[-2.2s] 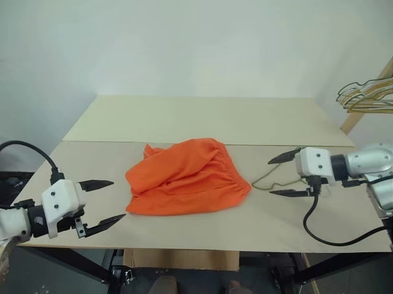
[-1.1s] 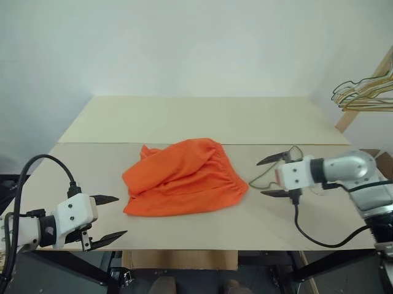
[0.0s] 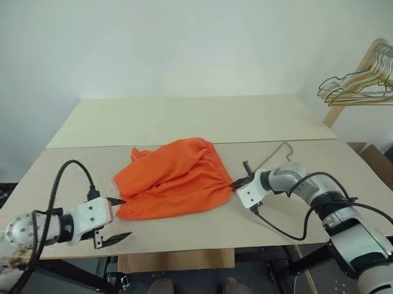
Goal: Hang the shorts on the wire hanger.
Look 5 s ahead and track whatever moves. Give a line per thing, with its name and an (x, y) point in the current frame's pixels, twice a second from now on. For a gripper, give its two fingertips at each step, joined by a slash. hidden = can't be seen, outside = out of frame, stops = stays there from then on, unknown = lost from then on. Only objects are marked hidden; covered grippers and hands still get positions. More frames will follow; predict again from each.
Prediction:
orange shorts: (175, 180) (173, 181) (171, 181) (170, 182) (175, 102) (180, 84) (175, 166) (172, 188) (171, 193) stops
green wire hanger: (274, 167) (274, 166) (273, 166) (273, 166) (274, 165) (271, 164) (264, 164) stops
left gripper: (127, 202)/(132, 233) (126, 202)/(131, 224) (123, 208)/(126, 219) (120, 213)/(122, 215) (95, 92)/(97, 93) (97, 72)/(99, 73) (118, 203)/(118, 206) (113, 243)/(114, 246) (100, 240)/(98, 258) (98, 208)/(95, 245) (121, 181)/(122, 214)
right gripper: (229, 186)/(232, 189) (228, 187)/(230, 191) (227, 190)/(229, 194) (227, 193)/(228, 197) (244, 85)/(246, 88) (246, 62)/(248, 65) (231, 170)/(232, 174) (233, 200)/(235, 205) (240, 195)/(242, 209) (250, 169)/(256, 190) (250, 166)/(261, 176)

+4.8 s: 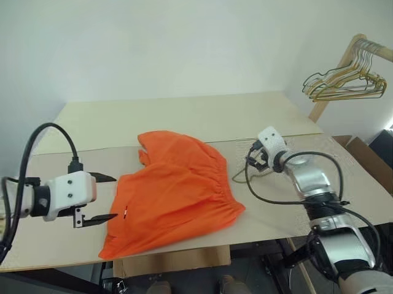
green wire hanger: (263, 164) (264, 165) (274, 164) (279, 165) (267, 158) (243, 137) (220, 116) (196, 102) (183, 103) (175, 104) (168, 102)
left gripper: (117, 180)/(119, 214) (127, 181)/(128, 214) (128, 182)/(130, 215) (128, 184)/(130, 217) (133, 179)/(137, 207) (147, 160)/(156, 180) (161, 141)/(175, 152) (166, 118)/(178, 120) (168, 110)/(172, 112) (167, 105)/(169, 107) (159, 102)/(160, 105)
right gripper: (250, 158)/(260, 169) (251, 178)/(263, 186) (261, 159)/(267, 164) (263, 162)/(268, 167) (253, 168)/(259, 172) (237, 155)/(241, 159) (220, 142)/(223, 145) (203, 137)/(204, 139) (193, 138)/(194, 141) (193, 138)/(187, 149) (209, 150)/(198, 169)

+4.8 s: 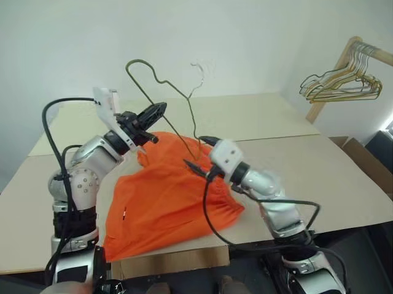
green wire hanger: (171, 105) (165, 97) (166, 96) (168, 97) (168, 101) (189, 105) (230, 141) (273, 199) (269, 198) (256, 189) (243, 181)
left gripper: (165, 103)/(166, 105) (149, 102)/(150, 104) (149, 102)/(150, 105) (149, 103)/(151, 106) (149, 105)/(151, 109) (153, 136)/(160, 150) (158, 166)/(163, 190) (160, 184)/(160, 214) (161, 187)/(161, 216) stops
right gripper: (198, 137)/(183, 160) (224, 169)/(222, 183) (211, 162)/(213, 176) (205, 164)/(207, 176) (202, 167)/(203, 174) (216, 169)/(216, 171) (252, 194)/(253, 196) (297, 237)/(298, 240) (292, 233)/(293, 237) (278, 224)/(278, 227) (262, 213)/(262, 215)

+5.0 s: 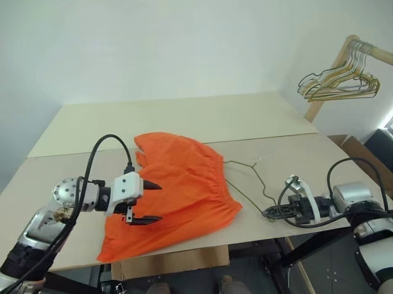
orange shorts: (169, 196) (171, 195) (177, 190) (170, 189) (161, 192) (159, 197) (158, 199) (157, 200) (157, 200) (156, 197) (155, 196)
green wire hanger: (243, 181) (232, 175) (226, 160) (212, 149) (193, 153) (189, 156) (186, 155) (184, 153) (185, 150) (183, 142) (183, 135)
left gripper: (162, 189)/(163, 218) (163, 191)/(164, 220) (162, 192)/(164, 222) (163, 135)/(168, 164) (164, 105)/(166, 132) (170, 131)/(166, 151) (171, 138)/(168, 155) (169, 146)/(169, 154) (168, 148)/(169, 151) (165, 143)/(166, 146) (163, 139)/(164, 142)
right gripper: (262, 213)/(262, 215) (251, 206)/(252, 208) (247, 193)/(248, 195) (239, 182)/(239, 185) (229, 183)/(230, 185) (227, 183)/(227, 185) (225, 180)/(225, 182) (224, 177)/(224, 179) (224, 171)/(223, 178) (243, 164)/(235, 176) (234, 175)/(227, 183)

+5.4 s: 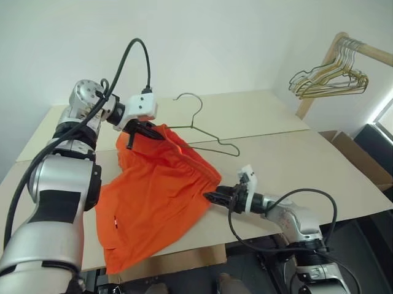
orange shorts: (154, 195) (160, 195) (166, 194) (169, 194) (176, 191) (186, 182) (192, 175) (195, 176) (199, 178) stops
green wire hanger: (183, 133) (181, 134) (179, 136) (176, 141) (175, 145) (179, 141) (185, 137) (188, 136) (191, 136) (194, 136) (197, 132)
left gripper: (163, 137)/(165, 140) (162, 137)/(163, 140) (159, 138)/(161, 140) (155, 141)/(156, 143) (151, 143)/(152, 145) (153, 140)/(154, 142) (158, 138)/(159, 140) (161, 138)/(163, 141) (164, 139)/(165, 142) (166, 140)/(168, 143) (167, 129)/(168, 144)
right gripper: (207, 192)/(203, 195) (216, 186)/(215, 189) (229, 179)/(230, 182) (234, 176)/(234, 178) (236, 165)/(237, 167) (234, 146)/(235, 148) (224, 137)/(225, 139) (227, 133)/(225, 145) (226, 133)/(223, 148) (225, 135)/(220, 149) (228, 141)/(224, 146)

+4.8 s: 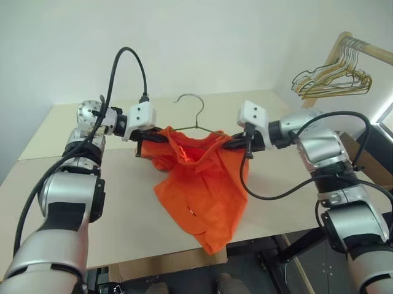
orange shorts: (201, 180) (210, 178) (237, 172) (261, 163) (298, 159) (324, 145) (329, 141) (325, 145) (326, 150) (329, 156) (331, 160)
green wire hanger: (195, 134) (210, 127) (247, 117) (288, 112) (349, 118) (382, 103) (388, 100) (383, 108) (387, 112) hidden hidden
left gripper: (167, 138)/(168, 142) (162, 120)/(164, 142) (156, 106)/(163, 133) (167, 93)/(177, 122) (172, 85)/(184, 111) (179, 85)/(191, 108) (177, 94)/(191, 117) (179, 96)/(192, 121) (179, 97)/(193, 122) (180, 100)/(194, 125) (180, 101)/(193, 126)
right gripper: (227, 140)/(222, 146) (239, 140)/(236, 144) (271, 136)/(269, 140) (304, 134)/(303, 137) (341, 137)/(339, 140) (349, 120)/(348, 123) (364, 107)/(363, 110) (358, 108)/(357, 111) (360, 121)/(359, 124) (373, 111)/(372, 115) (382, 107)/(381, 110)

